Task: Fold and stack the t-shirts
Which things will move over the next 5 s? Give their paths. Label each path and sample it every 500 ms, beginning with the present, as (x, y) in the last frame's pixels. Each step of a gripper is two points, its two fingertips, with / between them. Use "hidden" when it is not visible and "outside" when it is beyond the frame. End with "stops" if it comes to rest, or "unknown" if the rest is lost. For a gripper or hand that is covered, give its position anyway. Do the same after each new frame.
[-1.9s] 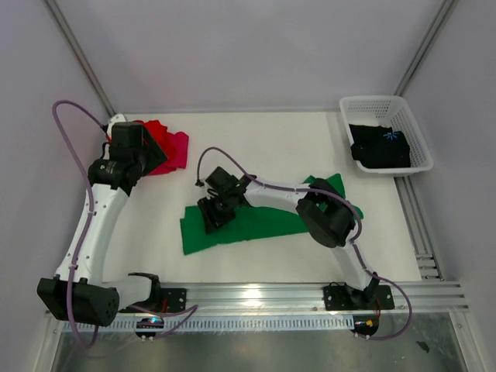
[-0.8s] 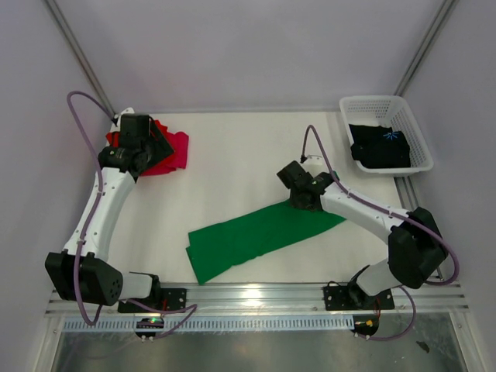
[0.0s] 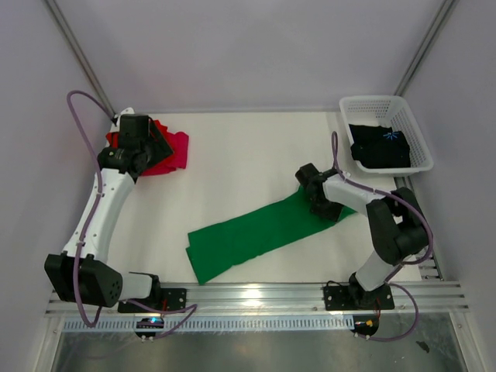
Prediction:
green t-shirt: (267, 229) (248, 217) (230, 204) (226, 204) (226, 204) (226, 204) (229, 203) (238, 200) (246, 199) stops
robot's left gripper: (151, 161)/(168, 150) (148, 161)/(165, 151) (142, 170)/(159, 158) (145, 184)/(162, 173) (146, 186)/(163, 175) (147, 186)/(164, 175) (145, 186)/(161, 175) (142, 187)/(159, 176) (142, 187)/(159, 175) (145, 188)/(162, 176) (150, 192)/(166, 180)
robot's right gripper: (324, 216)/(335, 221) (293, 183)/(305, 184) (254, 158)/(265, 159) (250, 159)/(260, 160) (245, 144)/(256, 143) (223, 205)/(233, 204) (218, 203)/(228, 202) (229, 200)/(239, 199) (246, 199)/(256, 198) (247, 200)/(257, 199) (249, 180)/(259, 178)

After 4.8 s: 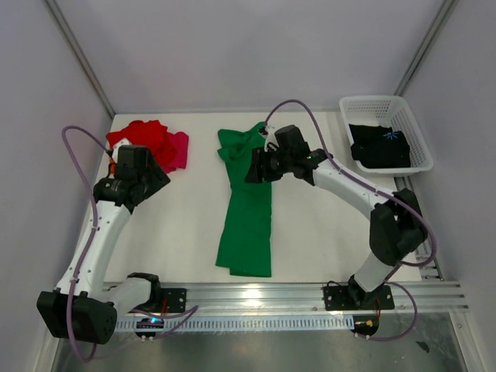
robot's left gripper: (149, 191)/(165, 179) (154, 191)/(170, 180) (159, 192)/(174, 181) (158, 184)/(173, 173) (154, 182)/(170, 171) (153, 183)/(169, 172) (173, 202)/(187, 191) (186, 252)/(200, 240) (195, 271)/(210, 261) (206, 268)/(221, 258) (224, 263)/(239, 254)
robot's right gripper: (246, 181)/(255, 179) (272, 229)/(281, 229) (278, 252)/(286, 254) (278, 263)/(285, 265) (265, 265)/(272, 267) (262, 265)/(266, 266) (266, 268)/(266, 268) stops

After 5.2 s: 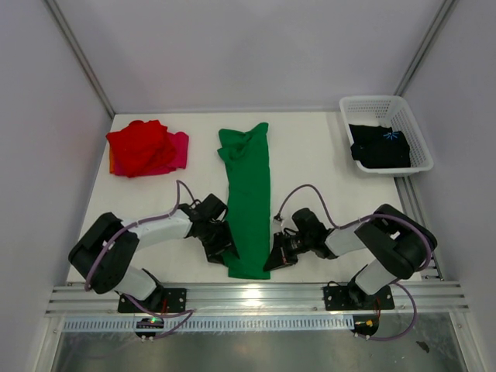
green t-shirt: (249, 199) (249, 197) (249, 190) (249, 183) (249, 175) (249, 168) stops
robot's left gripper: (226, 263)/(238, 257) (234, 260)/(234, 259) (237, 245)/(238, 245) (248, 232)/(248, 232) (248, 205)/(249, 205) (237, 185)/(238, 185) (238, 188)/(238, 188) (233, 197)/(240, 194) (237, 174)/(244, 171) (230, 173)/(237, 171) (224, 171)/(231, 168)
robot's right gripper: (265, 269)/(265, 269) (264, 266)/(264, 266) (268, 246)/(268, 246) (268, 235)/(269, 235) (265, 205)/(265, 205) (266, 180)/(266, 180) (267, 178)/(271, 179) (268, 183)/(274, 185) (269, 187)/(275, 188) (270, 187)/(276, 189) (265, 188)/(270, 189)

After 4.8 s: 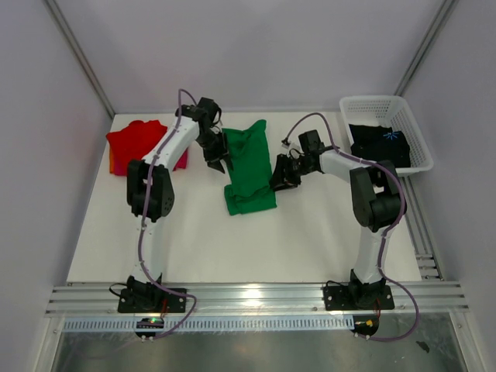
robot's left gripper: (226, 172)/(233, 169) (219, 178)/(226, 175) (213, 178)/(220, 175) (210, 182)/(217, 179) (209, 182)/(216, 179) (210, 182)/(216, 179) (209, 182)/(216, 179) (207, 181)/(214, 178) (205, 181)/(211, 177) stops
robot's right gripper: (267, 188)/(273, 190) (260, 183)/(266, 184) (259, 179)/(264, 180) (264, 159)/(270, 160) (268, 170)/(275, 171) (265, 172)/(272, 173) (263, 171)/(269, 171) (263, 173)/(270, 173) (262, 175)/(268, 175) (265, 177)/(267, 177) (266, 177)/(266, 177)

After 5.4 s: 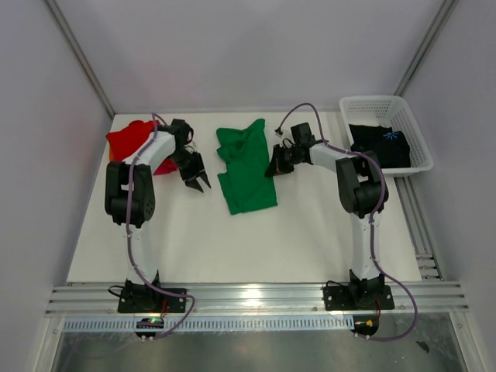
green t-shirt: (248, 167) (249, 165) (251, 163) (255, 161) (263, 160) (274, 159) (274, 160) (274, 160) (273, 160) (264, 170) (248, 206)
robot's left gripper: (204, 190)/(210, 187) (206, 195)/(212, 191) (207, 195)/(213, 192) (207, 196)/(213, 192) (207, 197)/(213, 193) (207, 197)/(213, 193) (209, 196)/(215, 192) (209, 195)/(215, 192) (208, 187)/(214, 183) (207, 160)/(213, 155) (201, 159)/(207, 155)
robot's right gripper: (266, 175)/(266, 175) (266, 164)/(266, 164) (268, 160)/(268, 160) (279, 159)/(279, 159) (287, 159)/(287, 159) (298, 160)/(299, 160) (298, 164)/(305, 166) (288, 171)/(295, 171) (285, 176)/(291, 176) (261, 193)/(268, 192) (239, 230)/(246, 230)

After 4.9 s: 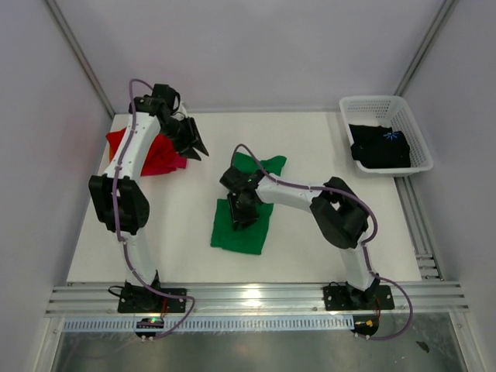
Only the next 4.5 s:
robot's left gripper: (202, 158)/(208, 154) (200, 162)/(207, 158) (201, 165)/(207, 161) (201, 165)/(207, 161) (201, 165)/(208, 161) (201, 165)/(208, 160) (200, 165)/(207, 160) (200, 161)/(206, 157) (198, 161)/(205, 157) (203, 193)/(209, 189)
robot's right gripper: (236, 228)/(244, 227) (240, 223)/(247, 221) (252, 227)/(264, 224) (266, 241)/(277, 240) (271, 256)/(282, 255) (262, 253)/(276, 253) (256, 250)/(270, 250) (262, 255)/(277, 254) (263, 253)/(269, 253) (268, 254)/(268, 254)

